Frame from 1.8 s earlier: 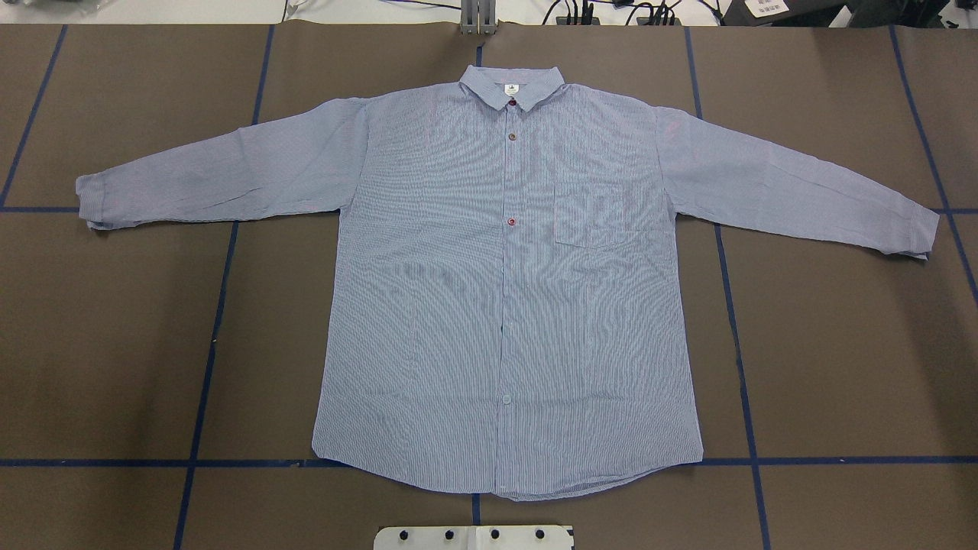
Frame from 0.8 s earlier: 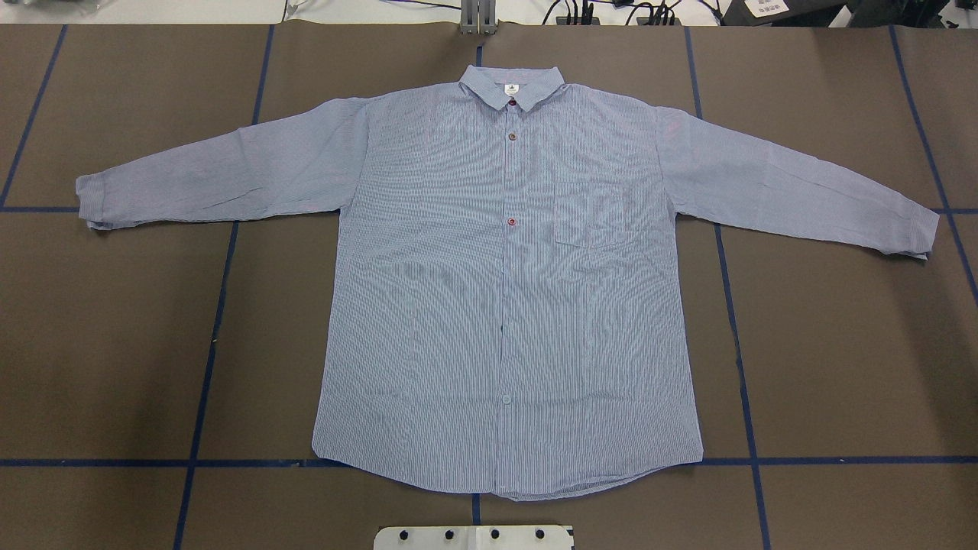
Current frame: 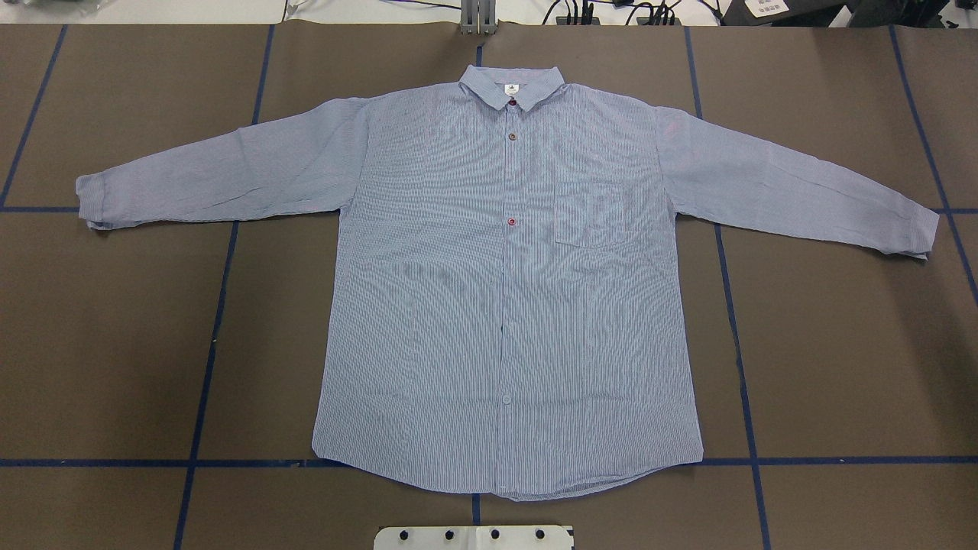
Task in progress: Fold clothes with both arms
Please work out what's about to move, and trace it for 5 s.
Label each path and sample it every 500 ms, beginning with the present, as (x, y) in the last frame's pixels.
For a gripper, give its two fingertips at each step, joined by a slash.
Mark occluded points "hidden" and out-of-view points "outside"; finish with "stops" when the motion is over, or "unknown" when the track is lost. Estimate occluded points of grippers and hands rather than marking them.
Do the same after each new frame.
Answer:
robot's right gripper: outside (972, 237)/outside (930, 240)/outside (912, 245)/(951, 244) (910, 242)/(935, 241) (913, 242)/(926, 241) (917, 246)/(931, 246) (922, 250)/(936, 249) (927, 247)/(927, 247) (927, 227)/(927, 227) (945, 240)/(946, 240)

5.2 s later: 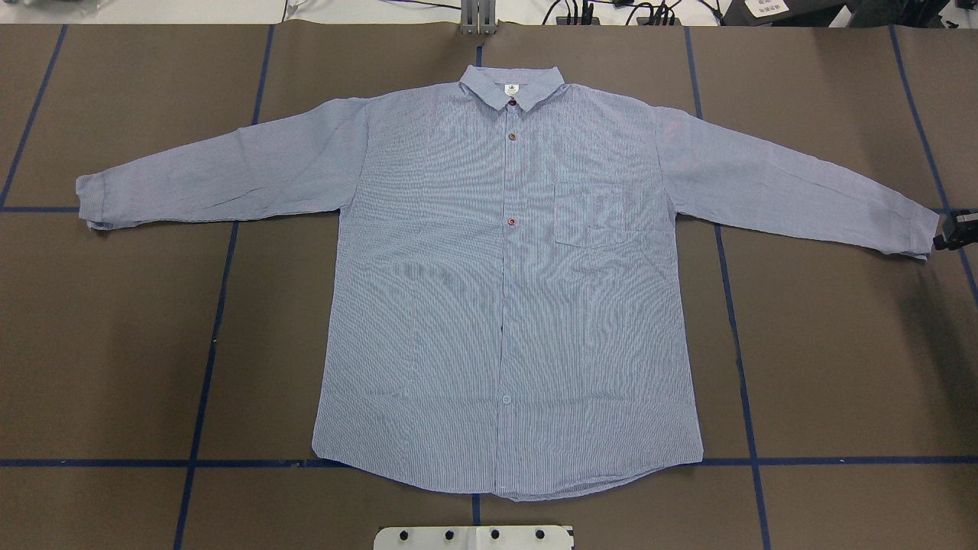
light blue striped shirt: (507, 266) (507, 266) (507, 266) (507, 266) (507, 266) (507, 266) (507, 266) (507, 266) (507, 266) (501, 266) (486, 269)
robot's right gripper: (938, 244)/(945, 244) (912, 239)/(940, 237) (914, 245)/(942, 244) (912, 247)/(939, 246) (912, 250)/(939, 249) (914, 252)/(938, 251) (917, 252)/(934, 251) (923, 249)/(923, 249) (912, 222)/(912, 222) (842, 169)/(842, 169) (699, 127)/(699, 127)

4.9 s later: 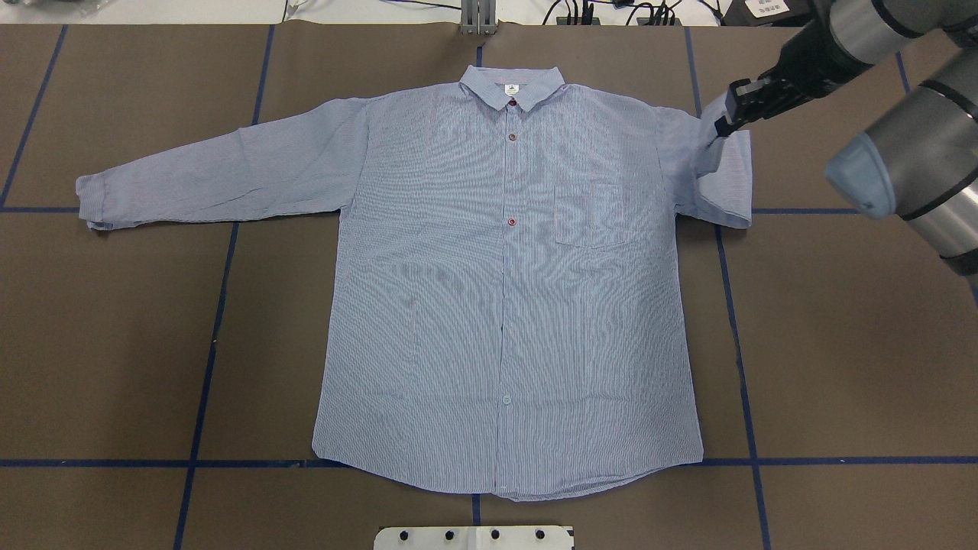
robot's right gripper: (718, 131)/(719, 131) (598, 108)/(598, 108) (518, 108)/(519, 108) (478, 117)/(479, 117) (442, 137)/(442, 137) (423, 160)/(423, 160) (426, 178)/(426, 178) (410, 183)/(411, 182) (371, 194)/(407, 186) (361, 187)/(421, 185) (457, 171)/(521, 172)

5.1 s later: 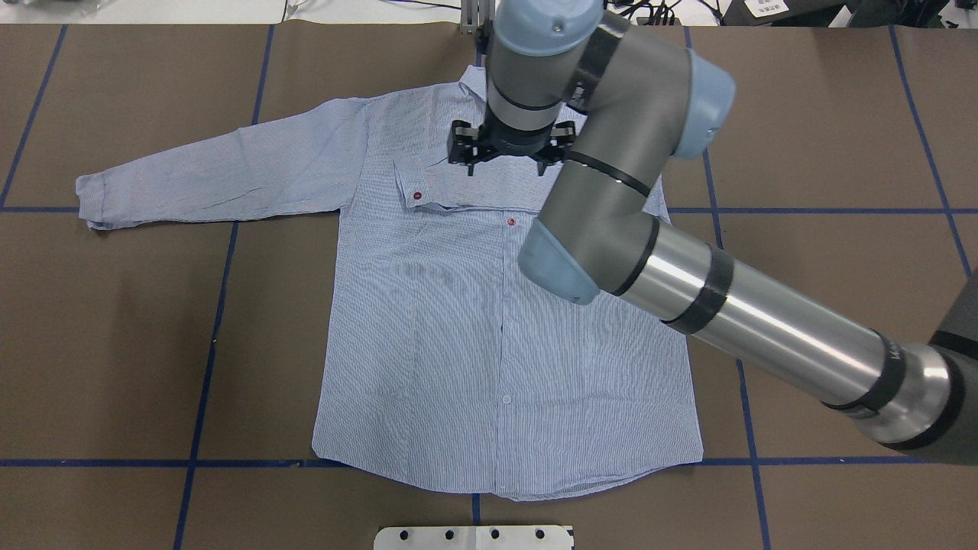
light blue striped shirt: (474, 273) (474, 273) (474, 273) (474, 273) (474, 273) (474, 273) (474, 273) (475, 273) (479, 275) (493, 279) (505, 284)
robot's left gripper: outside (12, 198)/(64, 182) (52, 205)/(90, 192) (71, 203)/(94, 196) (73, 205)/(92, 199) (78, 203)/(91, 198) (87, 199)/(87, 199) (106, 194)/(107, 194) (168, 147)/(169, 146) (303, 122)/(303, 122) (436, 103)/(437, 102)
robot's right gripper: (476, 171)/(540, 170) (628, 166)/(694, 154) (732, 159)/(796, 142) (769, 158)/(831, 142) (770, 157)/(832, 141) (770, 157)/(832, 141) (770, 158)/(833, 141) (775, 160)/(837, 144) (794, 172)/(857, 157) (825, 186)/(889, 172) (872, 194)/(935, 178)

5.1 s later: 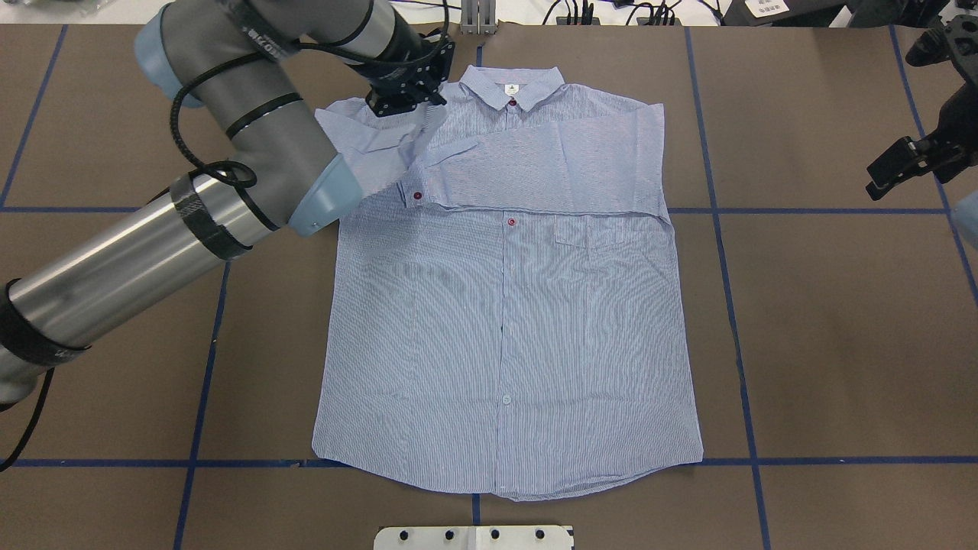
robot's left gripper: (450, 100)/(451, 100) (532, 106)/(533, 106) (552, 130)/(552, 130) (575, 199)/(575, 199) (590, 225)/(601, 213) (555, 240)/(600, 199) (445, 258)/(498, 225) (368, 271)/(428, 242) (358, 273)/(419, 243) stops
robot's right gripper: (874, 195)/(937, 179) (881, 198)/(944, 182) (886, 200)/(948, 183) (886, 200)/(948, 183) (883, 200)/(945, 184) (872, 197)/(934, 183) (806, 216)/(867, 211) (719, 295)/(777, 297) (673, 392)/(733, 394) (664, 430)/(722, 431) (664, 446)/(716, 445)

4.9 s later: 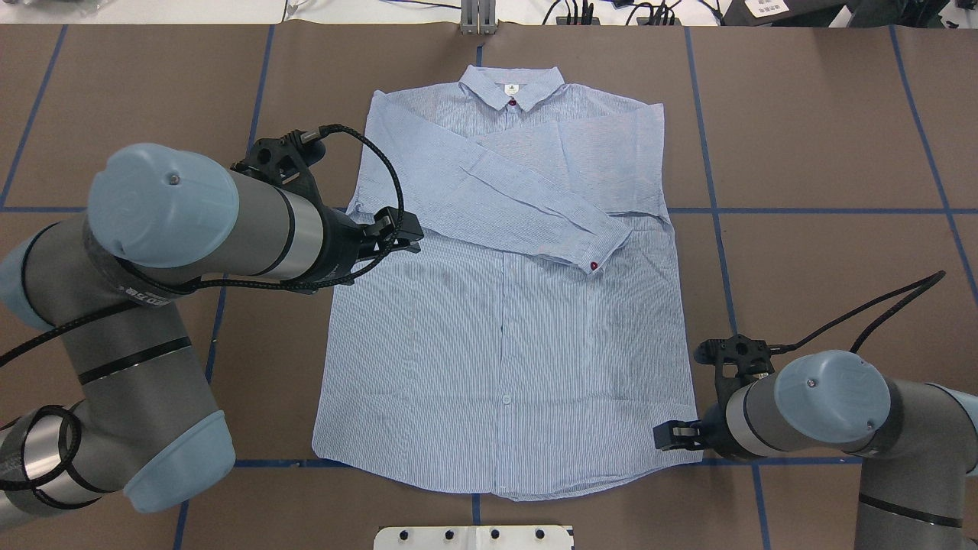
robot's left gripper: (353, 275)/(413, 245) (352, 276)/(411, 247) (351, 276)/(411, 247) (351, 275)/(411, 246) (346, 276)/(406, 247) (315, 323)/(374, 298) (299, 393)/(359, 373) (301, 427)/(357, 412) (302, 429)/(350, 417) (304, 430)/(345, 419) (306, 437)/(345, 427)
robot's right gripper: (665, 443)/(718, 443) (664, 456)/(711, 456) (673, 457)/(701, 457) (679, 459)/(697, 459) (682, 460)/(683, 460) (676, 457)/(678, 457) (671, 456)/(672, 456) (670, 453)/(671, 453) stops

